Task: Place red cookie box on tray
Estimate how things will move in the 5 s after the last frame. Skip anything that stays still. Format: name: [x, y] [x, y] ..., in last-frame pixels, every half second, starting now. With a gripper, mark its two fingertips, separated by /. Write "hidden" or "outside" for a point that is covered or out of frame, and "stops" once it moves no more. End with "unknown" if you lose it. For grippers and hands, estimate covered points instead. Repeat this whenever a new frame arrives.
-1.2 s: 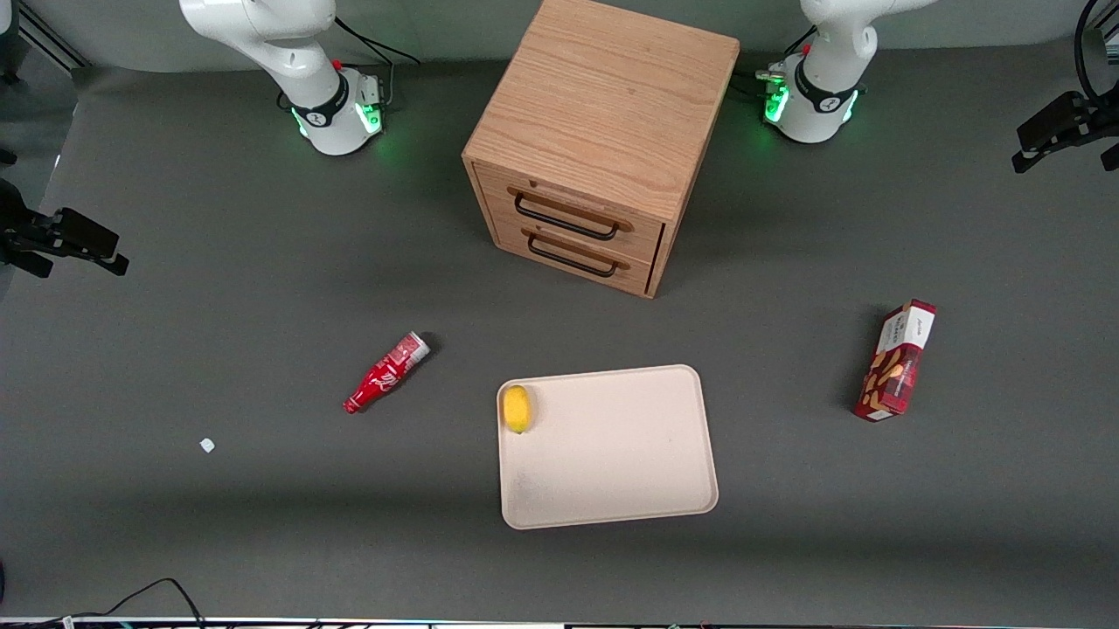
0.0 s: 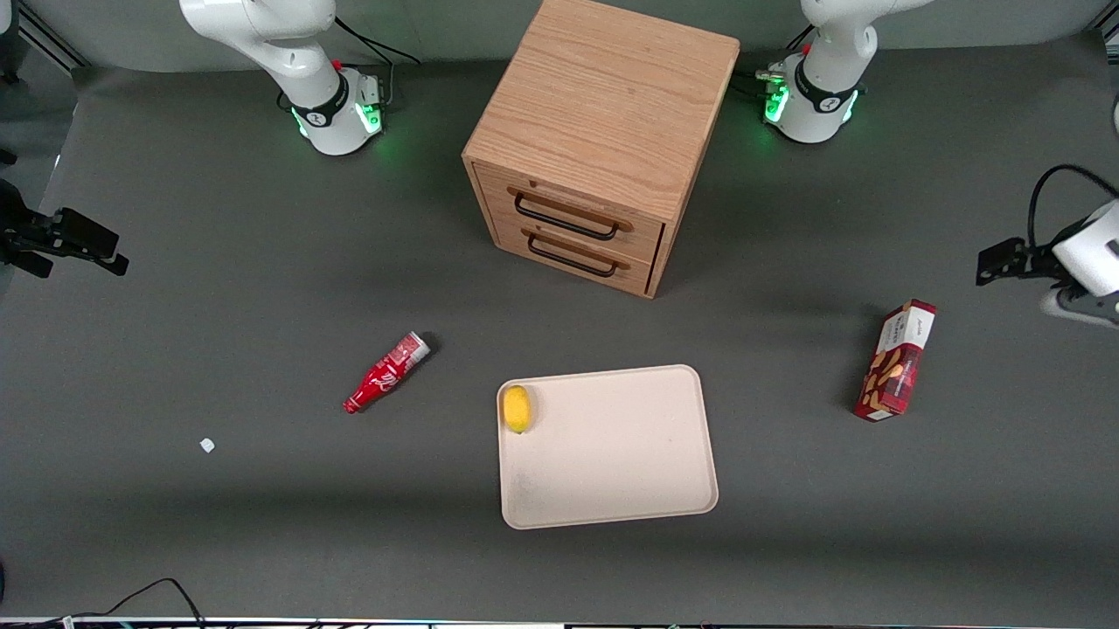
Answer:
red cookie box: [895, 360] [895, 360] [895, 360] [895, 360] [894, 359] [903, 359] [903, 358] [882, 355] [759, 383] [691, 418] [691, 424]
gripper: [983, 277]/[1052, 291] [932, 327]/[990, 343] [899, 337]/[952, 354] [878, 346]/[928, 364] [877, 351]/[910, 363] [889, 358]/[899, 361] [930, 355]/[940, 357] [877, 351]/[888, 352] [748, 383]/[758, 383] [680, 416]/[689, 415] [690, 429]/[699, 429]

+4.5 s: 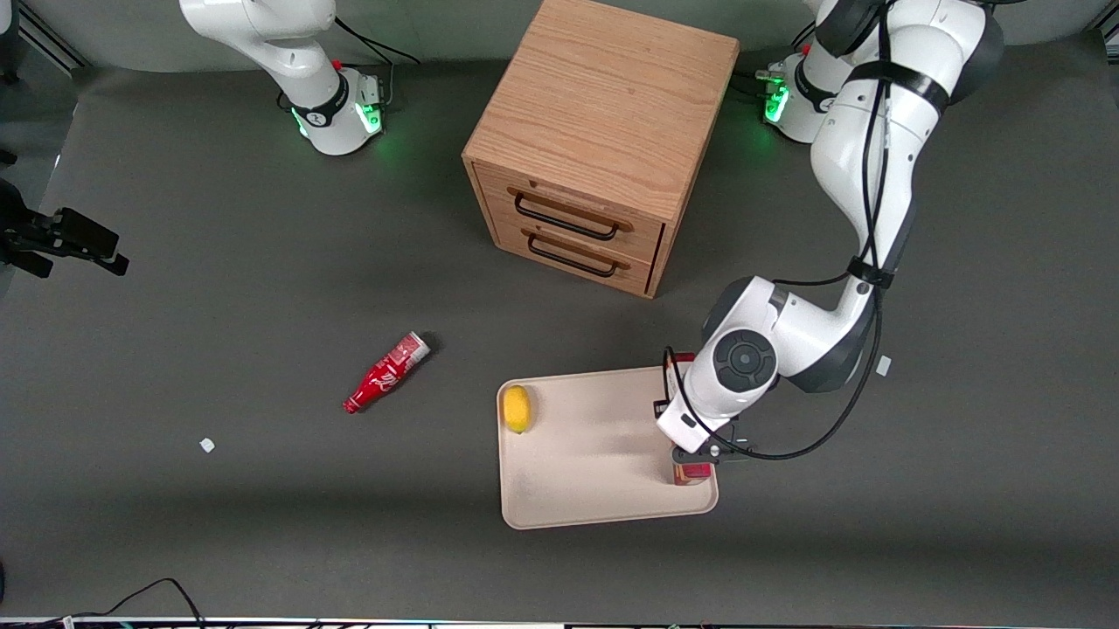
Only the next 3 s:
gripper: [681, 416]/[689, 416] [690, 429]/[699, 429] [665, 440]/[708, 437] [696, 443]/[751, 438] [818, 378]/[882, 375] [916, 293]/[988, 287] [971, 205]/[1049, 201]

